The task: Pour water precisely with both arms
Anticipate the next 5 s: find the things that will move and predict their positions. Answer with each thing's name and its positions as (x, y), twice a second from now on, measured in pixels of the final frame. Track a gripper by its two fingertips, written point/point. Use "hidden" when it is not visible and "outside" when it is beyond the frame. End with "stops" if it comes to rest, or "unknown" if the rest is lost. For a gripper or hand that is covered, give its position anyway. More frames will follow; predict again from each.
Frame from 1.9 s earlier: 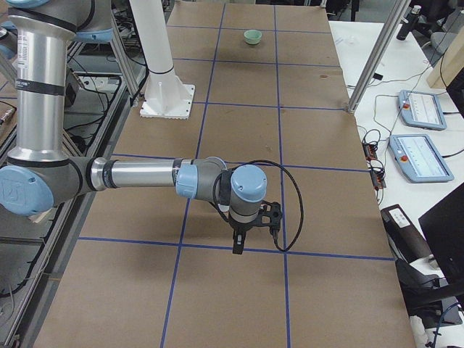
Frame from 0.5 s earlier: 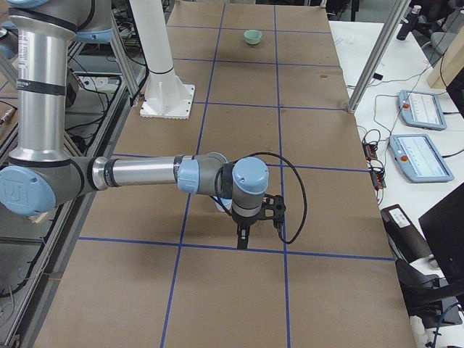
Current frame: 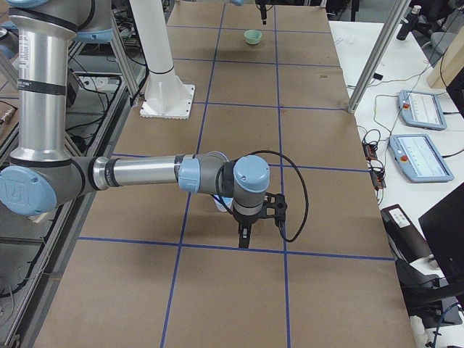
light green bowl: (252, 36) (252, 36) (252, 36) (252, 36) (259, 36) (270, 36) (270, 55) (267, 79) (265, 97) (265, 101) (265, 102)
robot's left gripper: (262, 18)/(264, 23) (256, 27)/(257, 32) (252, 27)/(252, 33) (251, 30)/(251, 33) (251, 32)/(251, 32) (263, 31)/(264, 31) (270, 52)/(271, 53) (262, 83)/(262, 84) (262, 93)/(262, 93) (261, 90)/(264, 94) (265, 72)/(272, 79)
robot's right gripper: (244, 217)/(243, 243) (244, 218)/(243, 244) (243, 218)/(241, 244) (243, 218)/(241, 244) (244, 218)/(242, 244) (245, 216)/(243, 242) (245, 215)/(244, 242) (248, 214)/(248, 240) (248, 213)/(248, 239) (249, 211)/(248, 237) (245, 198)/(244, 223)

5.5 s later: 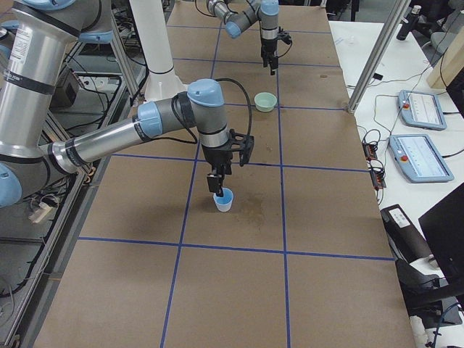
robot's right gripper: (227, 173)/(219, 193) (225, 167)/(212, 183) (221, 168)/(208, 185) (222, 168)/(210, 183) (215, 170)/(204, 183) (212, 165)/(201, 178) (213, 174)/(202, 187) (214, 184)/(202, 197) (219, 194)/(206, 207) (222, 194)/(209, 207) (224, 195)/(212, 207)

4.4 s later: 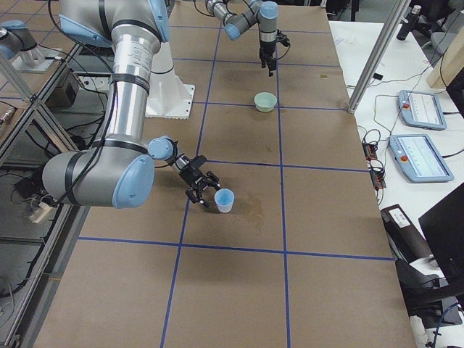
light blue cup: (224, 200) (224, 200) (224, 200) (224, 200) (227, 199) (230, 199) (236, 196) (251, 189) (265, 171) (270, 148) (273, 124)
robot's right gripper: (221, 195)/(209, 207) (224, 194)/(211, 207) (227, 196)/(214, 209) (229, 196)/(216, 208) (233, 200)/(221, 212) (236, 203)/(225, 214) (242, 201)/(233, 211) (257, 192)/(252, 203) (267, 177)/(268, 187) (274, 142)/(280, 151) (271, 127)/(280, 134)

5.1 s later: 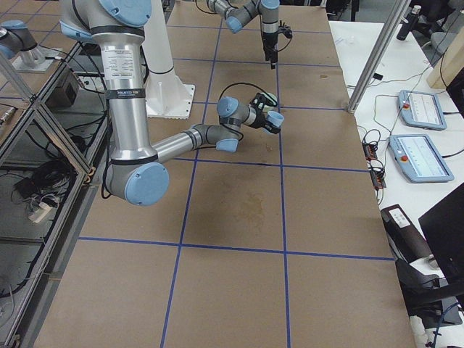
light blue cup: (273, 120) (269, 113) (264, 104) (258, 94) (257, 96) (254, 97) (252, 99) (252, 99) (253, 98) (254, 96) (256, 95)
robot's left gripper: (266, 62)/(272, 70) (267, 52)/(269, 60) (268, 45)/(269, 54) (267, 43)/(269, 52) stops
robot's right gripper: (271, 125)/(280, 132) (264, 115)/(274, 121) (257, 104)/(267, 111) (253, 97)/(263, 103) (253, 97)/(262, 103) (249, 98)/(258, 104) (247, 100)/(256, 106) (246, 100)/(255, 106) (249, 100)/(258, 106) (250, 96)/(259, 102) (251, 97)/(259, 103)

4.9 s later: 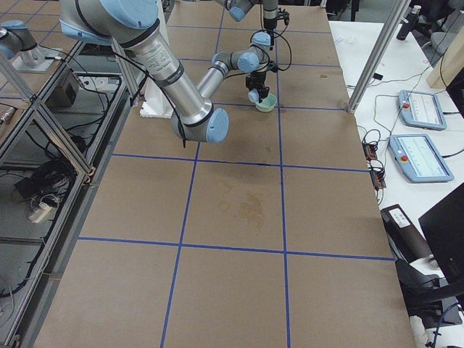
light blue cup: (256, 95) (257, 95) (260, 96) (269, 108) (274, 123) (262, 153) (250, 155) (237, 156) (227, 159) (224, 163) (221, 168)
robot's right gripper: (251, 97)/(259, 103) (251, 98)/(260, 104) (255, 94)/(263, 101) (266, 97)/(273, 105) (271, 134)/(274, 144) (259, 166)/(258, 179) (253, 166)/(250, 179) (241, 162)/(237, 174) (235, 160)/(231, 171) (230, 167)/(227, 178) (227, 171)/(224, 182)

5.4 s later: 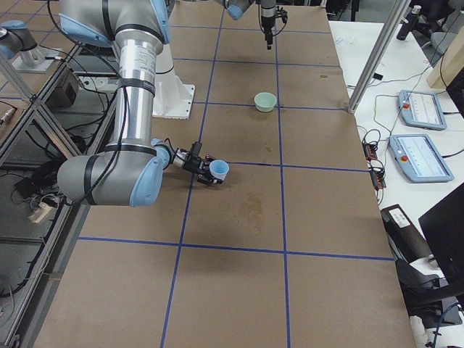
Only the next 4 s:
robot's right gripper: (226, 172)/(223, 182) (225, 172)/(222, 183) (225, 169)/(221, 184) (222, 168)/(219, 183) (219, 168)/(216, 182) (218, 166)/(215, 181) (219, 165)/(216, 180) (220, 163)/(217, 178) (221, 158)/(218, 174)

